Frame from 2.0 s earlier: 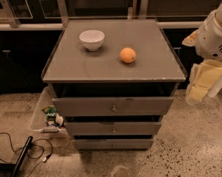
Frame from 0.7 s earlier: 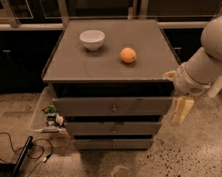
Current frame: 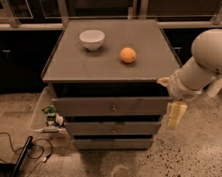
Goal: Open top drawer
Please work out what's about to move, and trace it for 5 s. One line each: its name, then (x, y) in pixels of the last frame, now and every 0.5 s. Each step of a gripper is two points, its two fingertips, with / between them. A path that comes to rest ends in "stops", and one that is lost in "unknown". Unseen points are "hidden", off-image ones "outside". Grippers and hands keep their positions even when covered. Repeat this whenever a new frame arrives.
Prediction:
robot gripper: (157, 81)/(170, 128) (152, 87)/(166, 131) (149, 87)/(163, 130) (145, 87)/(159, 128) (143, 88)/(156, 128) (140, 90)/(154, 128) (136, 90)/(150, 127) (136, 94)/(145, 120) (136, 96)/(141, 114) (136, 98)/(139, 110) (136, 98)/(139, 110)

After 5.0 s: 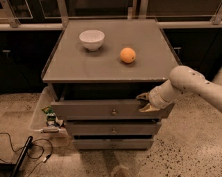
gray top drawer: (113, 101) (113, 101) (113, 103) (113, 105) (113, 106) (113, 107) (113, 107) (113, 108) (113, 110) (113, 112) (113, 113)
robot gripper: (136, 98)/(139, 110) (137, 99)/(140, 113) (138, 101)/(143, 120) (140, 103)/(143, 119) (142, 105)/(144, 118) (142, 106)/(144, 119) (143, 106)/(145, 120) (145, 108)/(150, 130) (148, 109)/(153, 134) (151, 115)/(153, 130) (151, 117)/(154, 131)

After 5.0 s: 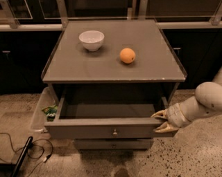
gray top drawer: (113, 113) (113, 113) (113, 113) (113, 115) (113, 117) (113, 123) (113, 130) stops
robot gripper: (151, 117)/(154, 131) (151, 117)/(154, 131) (151, 117)/(154, 131) (153, 120)/(163, 147) (159, 122)/(175, 161) (163, 135)/(173, 159) (166, 145)/(170, 156) (166, 142)/(174, 159) (165, 133)/(185, 170) (164, 124)/(192, 175) (162, 114)/(190, 170)

